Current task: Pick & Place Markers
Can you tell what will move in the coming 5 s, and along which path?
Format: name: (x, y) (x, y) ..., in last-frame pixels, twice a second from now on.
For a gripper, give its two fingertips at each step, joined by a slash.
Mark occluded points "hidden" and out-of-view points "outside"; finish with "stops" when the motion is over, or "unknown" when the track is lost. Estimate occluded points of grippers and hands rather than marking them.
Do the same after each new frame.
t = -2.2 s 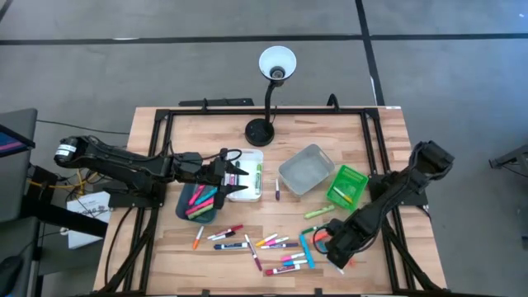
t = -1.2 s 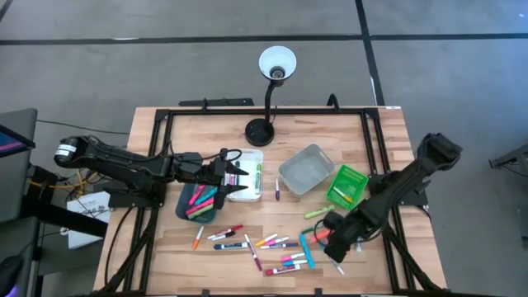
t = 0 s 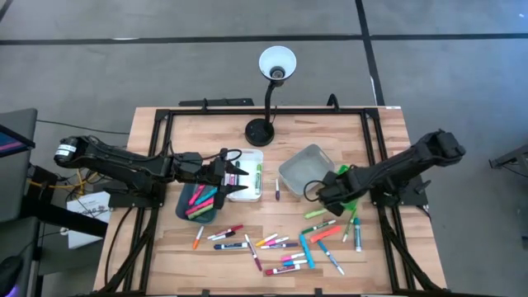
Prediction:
robot's right gripper: (340, 192)/(342, 190) (342, 197)/(344, 192) (321, 198)/(324, 193) (280, 209)/(283, 203) (280, 196)/(283, 190) (276, 194)/(280, 189) (282, 195)/(285, 190) (291, 192)/(294, 186) (278, 191)/(283, 186) (276, 191)/(280, 187) (276, 191)/(278, 189)

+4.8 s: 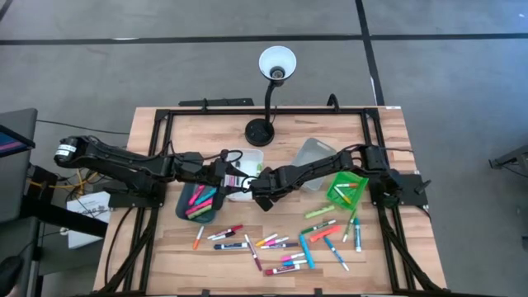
pink dry-erase marker: (232, 176) (233, 176) (231, 178) (240, 181) (249, 180) (240, 178) stops
dark green dry-erase marker: (237, 174) (237, 174) (237, 179) (248, 184) (256, 183) stops
robot's left gripper: (249, 177)/(247, 189) (246, 175)/(245, 187) (242, 165)/(244, 177) stops
robot's right gripper: (275, 190)/(279, 187) (273, 191)/(276, 188) (279, 196)/(282, 192) (279, 196)/(283, 192) (281, 196)/(284, 192) (282, 198)/(284, 193) (282, 196)/(283, 195) (290, 189)/(290, 188) (308, 192)/(308, 189) (332, 186)/(333, 184) (346, 191)/(348, 190)

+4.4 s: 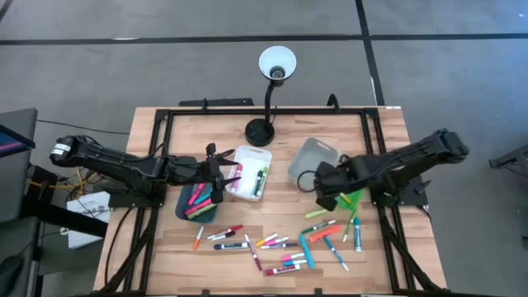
robot's left gripper: (239, 164)/(241, 177) (240, 164)/(241, 176) (240, 164)/(242, 176) (240, 163)/(242, 176) (240, 162)/(242, 175) (242, 177)/(242, 188) (234, 198)/(234, 210) (218, 220)/(220, 229) (195, 253)/(201, 260) (194, 243)/(201, 250) (194, 234)/(201, 241)
robot's right gripper: (327, 184)/(328, 182) (345, 191)/(347, 189) (344, 195)/(346, 193) (340, 195)/(342, 193) (315, 181)/(317, 178) (288, 190)/(290, 187) (285, 181)/(287, 178) (283, 181)/(285, 178) (273, 180)/(274, 176) (271, 177)/(272, 173) (272, 174)/(272, 171)

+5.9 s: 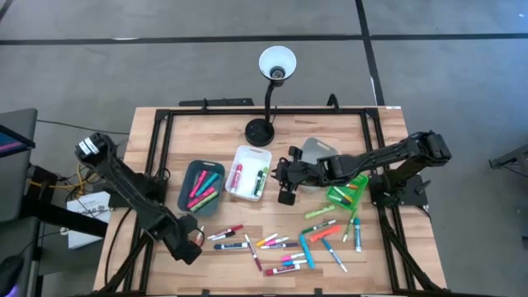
white marker with orange cap: (198, 238) (198, 238) hidden hidden hidden hidden (224, 206) (230, 198) (236, 190) (238, 187) (242, 190)
robot's left gripper: (182, 246)/(189, 253) (190, 239)/(198, 245) (200, 231)/(209, 236) (196, 226)/(205, 231) (195, 225)/(198, 226) (205, 220)/(207, 220) (225, 206)/(226, 207) (236, 191)/(237, 194) (240, 185)/(241, 188) stops
robot's right gripper: (271, 176)/(272, 173) (271, 177)/(272, 174) (271, 177)/(272, 174) (271, 177)/(272, 174) (271, 177)/(272, 174) (271, 177)/(271, 174) (260, 194)/(259, 189) (242, 195)/(242, 184) (240, 193)/(240, 184) (240, 188)/(240, 186) (243, 190)/(243, 189)

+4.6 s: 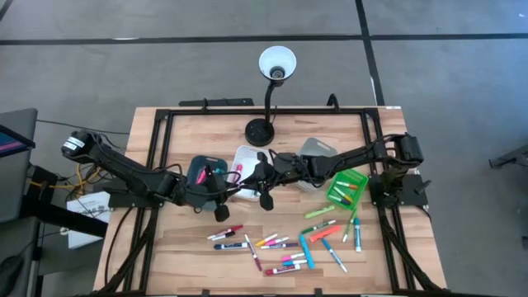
white plastic bin: (248, 173) (248, 173) (252, 163) stops
white marker with orange cap: (238, 187) (243, 191) (265, 183) hidden hidden hidden hidden hidden hidden hidden (345, 188)
robot's left gripper: (240, 185)/(241, 188) (240, 184)/(242, 191) (240, 183)/(242, 192) (240, 183)/(242, 192) (240, 183)/(242, 192) (240, 183)/(242, 192) (240, 183)/(242, 192) (240, 183)/(242, 192) (241, 198)/(241, 207) (237, 219)/(236, 228) (237, 229)/(236, 238)
robot's right gripper: (240, 188)/(240, 186) (245, 191)/(244, 190) (266, 183)/(267, 182) (319, 175)/(320, 174) (342, 173)/(343, 172) (343, 184)/(343, 183) (342, 187)/(343, 185) (340, 188)/(345, 184) (338, 184)/(346, 177) (323, 178)/(330, 172) (290, 179)/(293, 171)

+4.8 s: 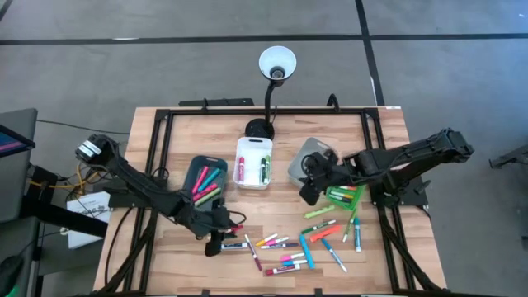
white marker with red cap: (225, 232) (225, 232) (225, 232) (225, 232) (225, 232) (226, 228) (227, 220) (235, 207) (246, 192) (252, 184) (252, 184)
robot's left gripper: (238, 227)/(237, 236) (239, 223)/(239, 231) (240, 219)/(240, 228) (241, 217)/(241, 225) (237, 222)/(237, 230) (238, 221)/(238, 224) (241, 219)/(241, 221) (252, 195)/(252, 196) (258, 184)/(258, 186) stops
robot's right gripper: (299, 179)/(304, 172) (288, 178)/(291, 171) (284, 184)/(287, 177) (283, 184)/(286, 177) (283, 185)/(285, 178) (281, 181)/(284, 174) (279, 179)/(281, 172) (277, 184)/(278, 177) (264, 184)/(263, 176) (247, 193)/(246, 185) (246, 190)/(246, 188)

